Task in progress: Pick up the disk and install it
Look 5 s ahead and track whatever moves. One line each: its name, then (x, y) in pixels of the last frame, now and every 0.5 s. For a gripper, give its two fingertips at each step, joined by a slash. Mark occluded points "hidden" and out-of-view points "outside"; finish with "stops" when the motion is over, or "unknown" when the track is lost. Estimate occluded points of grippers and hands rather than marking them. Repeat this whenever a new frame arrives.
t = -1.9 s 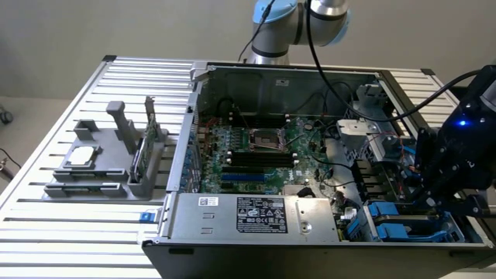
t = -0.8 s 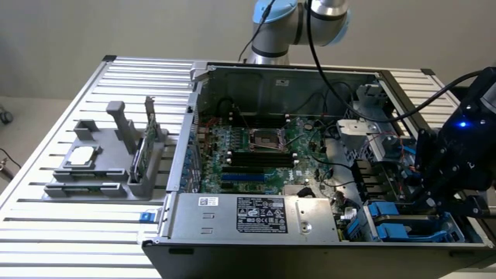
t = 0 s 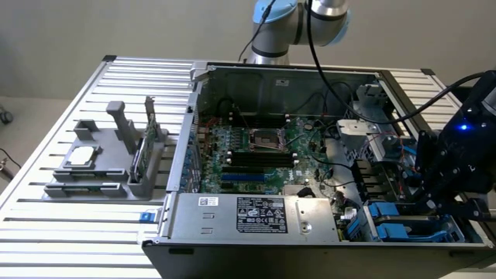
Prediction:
gripper: (418, 209)/(416, 205) (419, 209)/(416, 204) (422, 210)/(417, 200) (428, 208)/(420, 194) (430, 206)/(422, 192) (436, 201)/(428, 187) (444, 194)/(435, 179) (437, 192)/(429, 177) (428, 188)/(420, 173) (424, 187)/(416, 173) (420, 189)/(413, 176)

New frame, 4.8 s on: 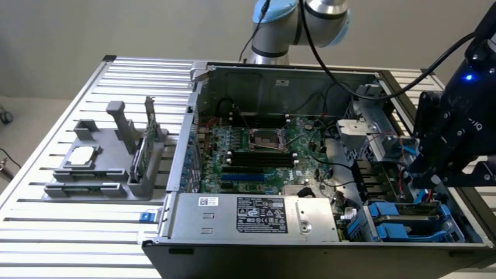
gripper: (422, 189)/(414, 175) (419, 191)/(411, 177) (416, 192)/(409, 178) (412, 187)/(410, 183) (408, 187)/(406, 183) (406, 189)/(404, 185) (404, 191)/(402, 187) (405, 194)/(403, 190) (407, 198)/(405, 194) (408, 201)/(406, 197) (409, 204)/(407, 200)

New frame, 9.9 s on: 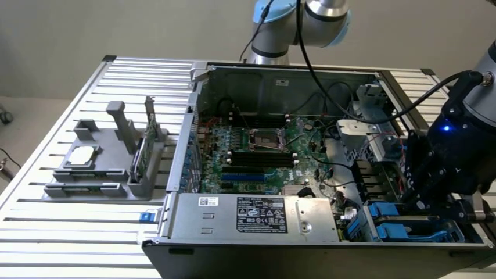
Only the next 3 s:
gripper: (409, 209)/(407, 205) (409, 210)/(407, 205) (410, 212)/(406, 202) (412, 209)/(407, 199) (405, 207)/(400, 197) (399, 203)/(395, 194) (394, 196)/(394, 195)

